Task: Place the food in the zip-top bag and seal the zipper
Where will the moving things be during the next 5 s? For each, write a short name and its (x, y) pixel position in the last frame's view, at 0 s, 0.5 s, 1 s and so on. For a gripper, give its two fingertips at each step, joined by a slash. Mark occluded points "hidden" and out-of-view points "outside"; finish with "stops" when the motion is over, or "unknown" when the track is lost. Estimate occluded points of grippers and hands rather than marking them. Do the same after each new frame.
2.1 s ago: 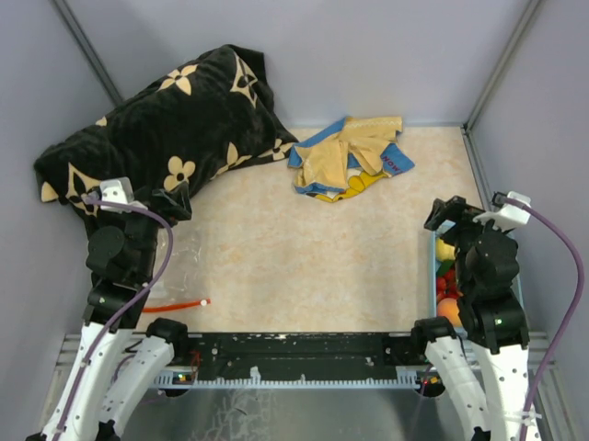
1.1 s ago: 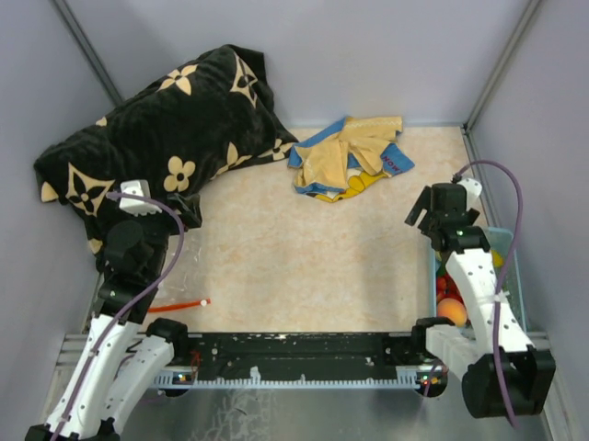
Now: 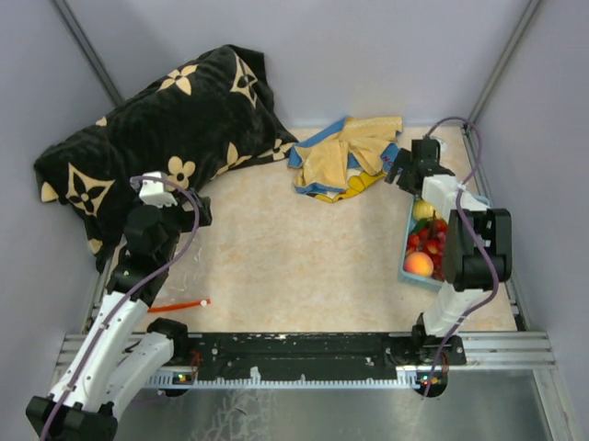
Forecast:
clear zip-top bag with orange zipper: (164, 268) (164, 268) (164, 268) (164, 268) (165, 267) (172, 263) (199, 236) (223, 214) (227, 213) (231, 213) (238, 210)
light blue plastic basket: (445, 243) (433, 226) (427, 217) stops
orange peach: (419, 265) (409, 248) (404, 241) stops
pale yellow pear: (426, 210) (414, 194) (409, 186) hidden (409, 186) stops
red fruit cluster with leaves: (429, 238) (418, 222) (413, 214) stops
purple grape bunch: (445, 258) (434, 240) (429, 232) hidden (429, 232) stops
robot's left gripper: (177, 203)/(208, 198) (179, 211)/(210, 203) (171, 226)/(200, 214) (175, 243)/(203, 230) (184, 253)/(199, 247) (201, 237)/(201, 237) (218, 202)/(218, 202) (228, 183)/(228, 183) (229, 180)/(229, 180) (234, 182)/(234, 182) (223, 191)/(236, 184)
robot's right gripper: (390, 180)/(415, 191) (371, 164)/(396, 171) (365, 166)/(393, 170) (352, 208)/(380, 209) (350, 219)/(377, 220) (342, 221)/(368, 220) (317, 232)/(339, 226) (288, 234)/(301, 225) (266, 237)/(276, 227) (269, 227)/(269, 227) (277, 222)/(277, 222)

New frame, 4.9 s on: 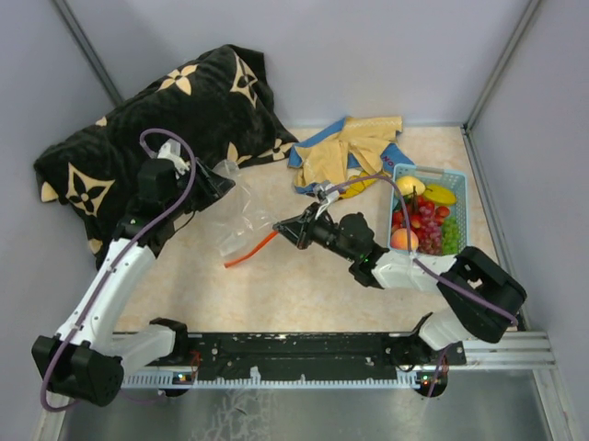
clear zip-top bag with orange zipper: (235, 213) (251, 215) (255, 217) (257, 217) (257, 216) (257, 214) (265, 222) (275, 228) (280, 228) (280, 223) (282, 221)
robot's left gripper: (223, 190)/(234, 183) (230, 211)/(250, 215) (244, 235)/(266, 246) (248, 241)/(273, 251) (246, 235)/(265, 241) (259, 234)/(259, 234) (271, 225)/(271, 225) (276, 226)/(276, 226) (273, 225)/(273, 225) (265, 221)/(288, 223) (271, 212)/(297, 217)
robot's right gripper: (276, 223)/(276, 223) (281, 221)/(281, 221) (285, 221)/(286, 221) (289, 219)/(290, 219) (290, 218)/(291, 218) (289, 213)/(295, 214) (290, 212)/(302, 212) (292, 222)/(302, 222) (308, 227)/(309, 227) (300, 212)/(300, 212) (298, 213)/(298, 213)

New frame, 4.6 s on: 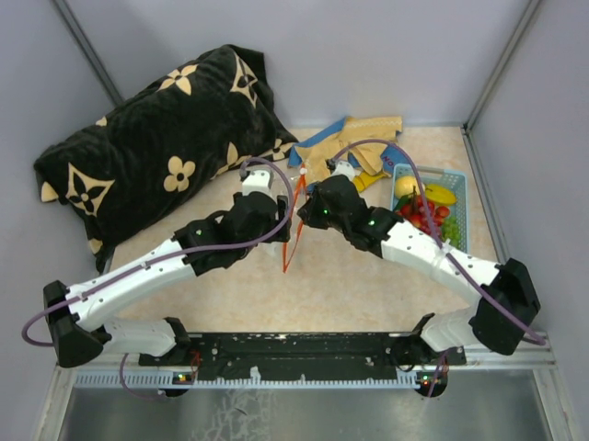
robot's left gripper: (265, 219)/(290, 222) (270, 211)/(296, 217) (265, 220)/(290, 226) (260, 215)/(276, 219) (249, 208)/(265, 211) (258, 208)/(275, 212) (264, 210)/(264, 210) (268, 211)/(268, 211) (254, 204)/(254, 204) (259, 209)/(259, 209) (261, 208)/(261, 208)
robot's right gripper: (299, 212)/(299, 212) (298, 212)/(298, 212) (297, 212)/(297, 212) (297, 212)/(297, 212) (298, 217)/(298, 217) (296, 221)/(296, 221) (298, 218)/(301, 219) (289, 218)/(297, 220) (306, 224)/(312, 225) (294, 217)/(307, 218) (318, 211)/(346, 210)

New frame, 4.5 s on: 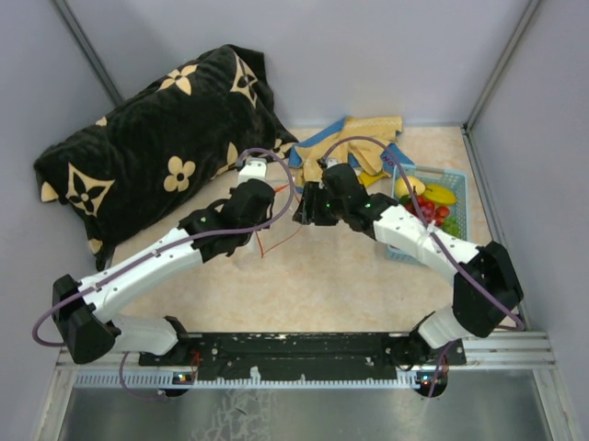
clear zip-top bag with orange zipper: (271, 222) (270, 223) (270, 223) (270, 224) (270, 224) (271, 225) (275, 224) (280, 223) stops
orange peach: hidden hidden (404, 241) (404, 241) (404, 241) (406, 240) (388, 228) (354, 211) (323, 217) (294, 223) (292, 227)
robot's left gripper: (259, 209)/(259, 209) (261, 208)/(261, 208) (263, 209)/(263, 209) (264, 210)/(264, 210) (265, 210)/(265, 210) (266, 211)/(266, 211) (272, 210)/(272, 210) (277, 211)/(277, 211) stops
robot's right gripper: (295, 217)/(308, 218) (321, 211)/(350, 210) (385, 229)/(417, 238) (396, 235)/(425, 247) (393, 238)/(422, 249) (397, 238)/(420, 247) (393, 222)/(417, 230) (345, 206)/(368, 208) (295, 211)/(316, 208) (284, 220)/(304, 216) (280, 226)/(302, 221)

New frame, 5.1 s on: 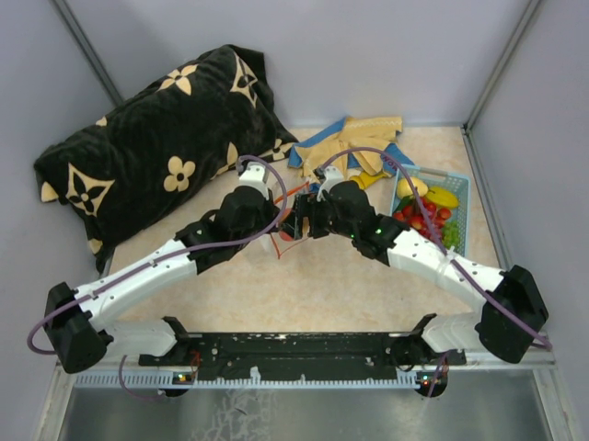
clear zip-top bag with orange zipper: (283, 223) (283, 225) (283, 226) (278, 224) (273, 222) (270, 219) (267, 216) stops
orange peach: (292, 228) (283, 226) (274, 225) (271, 226) (269, 227) (267, 226) (265, 224) (263, 223) stops
robot's left gripper: (280, 211)/(280, 211) (281, 210)/(281, 210) (278, 214)/(278, 214) (275, 212)/(275, 212) (267, 212)/(267, 212) (262, 209)/(262, 209) stops
robot's right gripper: (280, 226)/(302, 221) (277, 225)/(303, 219) (292, 204)/(320, 197) (333, 189)/(364, 187) (394, 183)/(427, 187) (416, 203)/(444, 210) (427, 184)/(458, 191) (426, 203)/(456, 202) (433, 193)/(459, 190) (430, 202)/(455, 198) (425, 202)/(449, 198)

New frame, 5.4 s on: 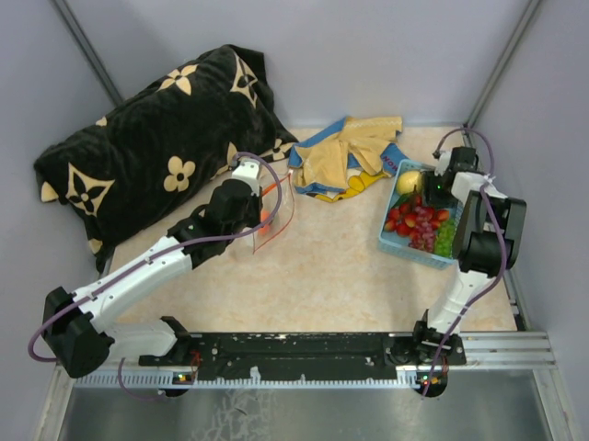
clear zip-top bag with orange zipper: (268, 214) (268, 214) (268, 214) (267, 214) (266, 214) (265, 214) (266, 213) (269, 212) (274, 211) (279, 216) (282, 218)
orange peach: (260, 220) (259, 220) (259, 220) (259, 220) (258, 221) (258, 221) (258, 221) (266, 219) (274, 217) (281, 222) (285, 227)
yellow starfruit: (438, 195) (438, 197) (437, 199) (436, 201) (435, 201) (434, 201) (441, 198) (429, 193) (380, 191) (315, 193) (297, 198)
robot's left gripper: (261, 204)/(261, 204) (261, 204)/(261, 204) (260, 204)/(260, 204) (259, 203)/(259, 203) (258, 203)/(258, 203) (258, 204)/(258, 204) (258, 203)/(258, 203) (260, 202)/(260, 202) (265, 199)/(265, 199) (273, 203)/(273, 203) (277, 204)/(277, 204)
robot's right gripper: (422, 206)/(436, 207) (424, 211)/(442, 215) (428, 196)/(448, 201) (425, 194)/(446, 198) (421, 205)/(441, 207) (423, 199)/(440, 201) (431, 197)/(449, 200) (432, 180)/(450, 185) (369, 186)/(386, 189) (298, 185)/(315, 186) (282, 186)/(298, 187)

